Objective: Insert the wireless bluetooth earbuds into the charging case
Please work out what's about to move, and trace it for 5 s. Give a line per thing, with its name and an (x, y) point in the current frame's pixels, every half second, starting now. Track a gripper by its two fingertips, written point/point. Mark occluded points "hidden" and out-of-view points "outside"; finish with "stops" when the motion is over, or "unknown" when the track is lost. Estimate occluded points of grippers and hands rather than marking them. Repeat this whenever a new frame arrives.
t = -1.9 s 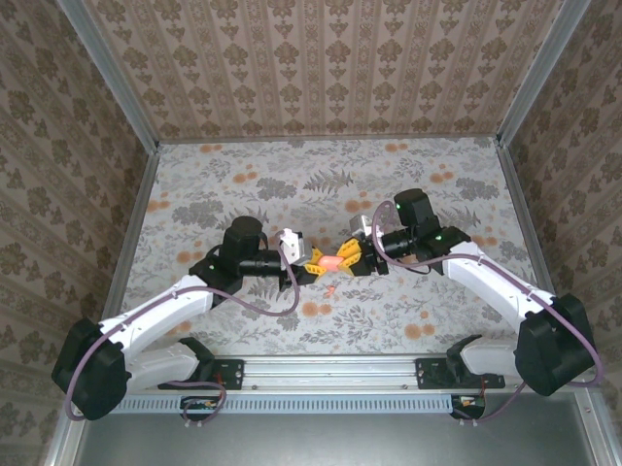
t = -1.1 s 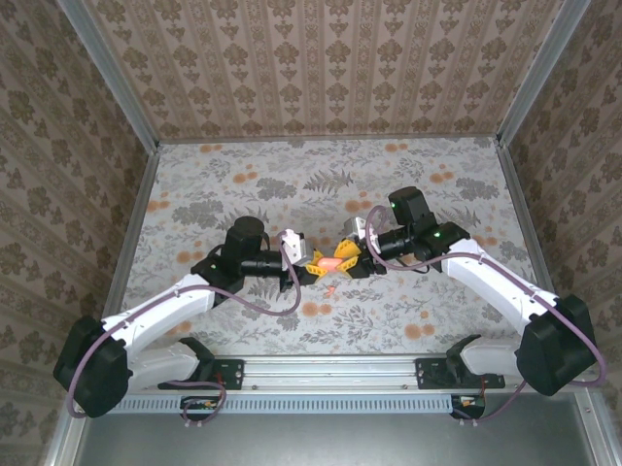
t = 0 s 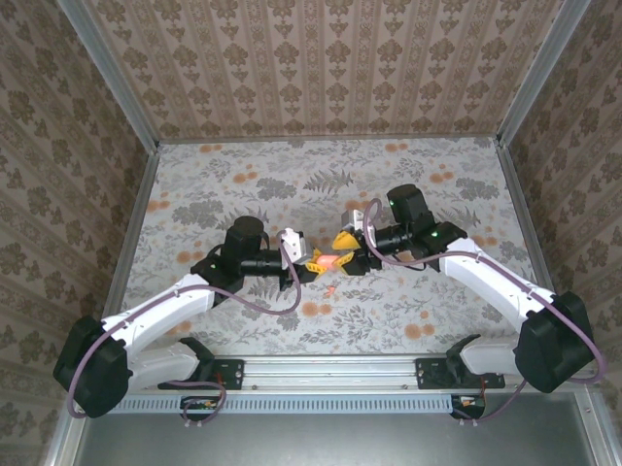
pink charging case: (328, 262) (328, 257) (319, 251) (286, 235) (257, 231) (246, 232) (240, 232) (233, 233) (239, 234) (259, 234) (277, 233)
robot's left gripper: (325, 262)/(326, 269) (324, 261)/(325, 268) (313, 256)/(315, 262) (281, 241)/(286, 245) (253, 239)/(258, 241) (235, 240)/(241, 241) (230, 239)/(235, 240) (229, 241)/(235, 242) (235, 242)/(240, 244) (257, 243)/(263, 245) (275, 241)/(280, 243)
robot's right gripper: (334, 263)/(333, 247) (336, 246)/(339, 230) (338, 238)/(343, 223) (327, 249)/(333, 235) (312, 275)/(311, 261) (300, 280)/(296, 268) (295, 284)/(290, 274) (294, 282)/(291, 277) (302, 278)/(300, 273) (331, 272)/(333, 267) (356, 270)/(360, 268)

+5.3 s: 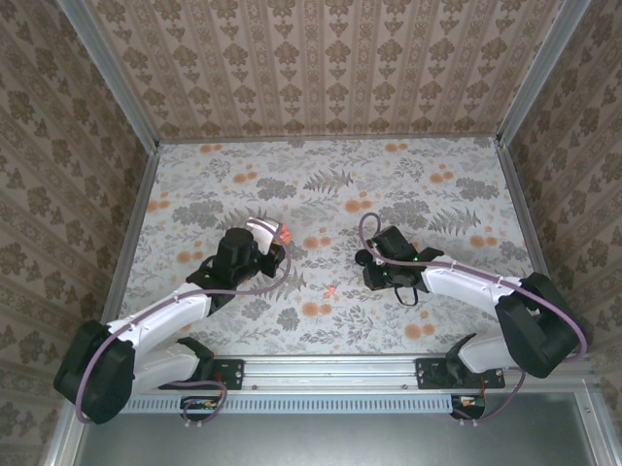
pink charging case: (282, 234) (282, 233) (283, 233) (283, 233) (284, 233) (284, 234) (284, 236) (299, 241) (319, 248) (328, 248) (329, 247)
pink earbud: hidden hidden hidden hidden (376, 284) (376, 284) (376, 284) (371, 275) hidden (333, 247) (331, 247)
robot's left gripper: (278, 241)/(283, 244) (279, 240)/(284, 242) (279, 240)/(284, 243) (279, 240)/(284, 242) (280, 240)/(285, 242) (280, 240)/(285, 242) (279, 242)/(284, 244) (292, 246)/(296, 249) (318, 253)/(321, 258) (326, 254)/(328, 259) (328, 249)/(331, 254)
robot's right gripper: (367, 277)/(373, 276) (374, 281)/(379, 281) (372, 279)/(386, 281) (384, 262)/(400, 267) (376, 277)/(391, 282) (371, 282)/(383, 285) (373, 284)/(381, 286) (371, 273)/(377, 274) (362, 245)/(367, 245) (342, 238)/(347, 236) (331, 241)/(335, 239)

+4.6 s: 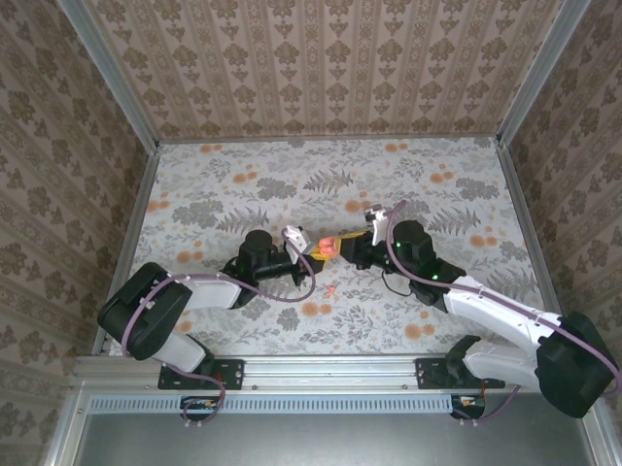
robot's right gripper: (337, 240)/(341, 239) (331, 240)/(335, 238) (328, 240)/(333, 238) stops

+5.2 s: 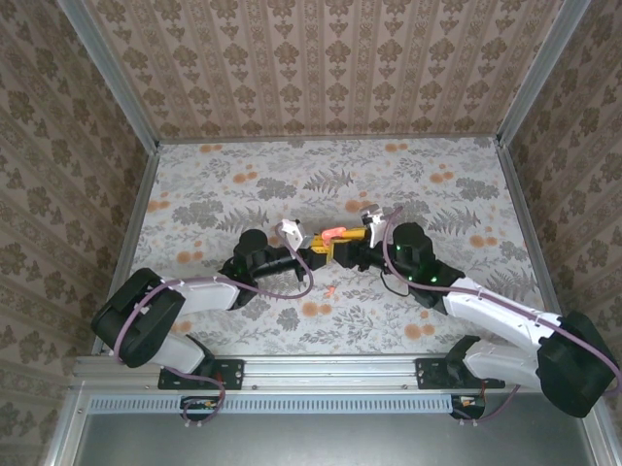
pink charging case: (331, 238) (331, 236) (329, 244) (329, 244) (329, 245) (319, 250) (306, 246) (286, 240) (278, 238) stops
pink earbud: (327, 242) (328, 240) (326, 249) (326, 249) (325, 250) (316, 255) (305, 251) (286, 245) (278, 243) stops
robot's left gripper: (331, 244)/(333, 249) (330, 242)/(332, 247) (327, 249)/(329, 255) (327, 250)/(329, 256) (326, 251)/(328, 257) (317, 255)/(320, 260) (303, 253)/(307, 257) (280, 248)/(286, 250) (275, 247)/(280, 249) stops
robot's right gripper: (330, 243)/(343, 235) (336, 241)/(346, 237) (332, 248)/(337, 248) (331, 251)/(334, 251) (329, 251)/(333, 251) (334, 250)/(341, 250) (345, 272)/(356, 274) (334, 288)/(346, 289) (329, 288)/(340, 289) stops

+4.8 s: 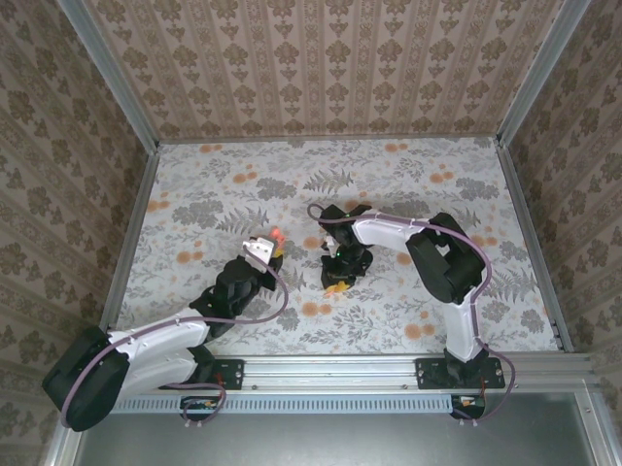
pink charging case: (276, 238) (275, 239) (285, 248) (302, 258) (317, 259) (321, 257) stops
pink earbud: (276, 243) (275, 243) (284, 253) (300, 263) (312, 263) (316, 261) stops
pink earbud: (329, 291) (338, 294) hidden hidden hidden hidden (326, 261) stops
robot's left gripper: (273, 247)/(278, 250) (272, 248)/(277, 250) (278, 254)/(283, 257) (300, 267)/(304, 271) (315, 265)/(317, 270) (317, 264)/(319, 268) stops
robot's right gripper: (328, 291)/(335, 291) (339, 295)/(345, 293) (345, 284)/(350, 281) (346, 262)/(350, 258) (341, 257)/(344, 251) (336, 251)/(339, 245) (333, 254)/(335, 248) (332, 255)/(334, 249) (329, 260)/(332, 251) (329, 262)/(334, 248) (338, 251)/(347, 242)

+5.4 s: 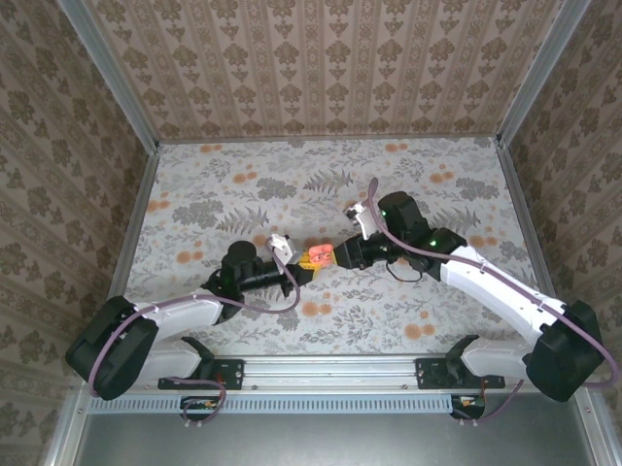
robot's right gripper: (331, 255)/(336, 252) (329, 258)/(334, 255) (330, 255)/(334, 253) (337, 247)/(343, 245) (339, 245)/(346, 245) (338, 248)/(345, 248) (336, 252)/(341, 252) (335, 253)/(340, 254) (336, 252)/(343, 252) (352, 239)/(361, 236) (352, 240)/(368, 222)

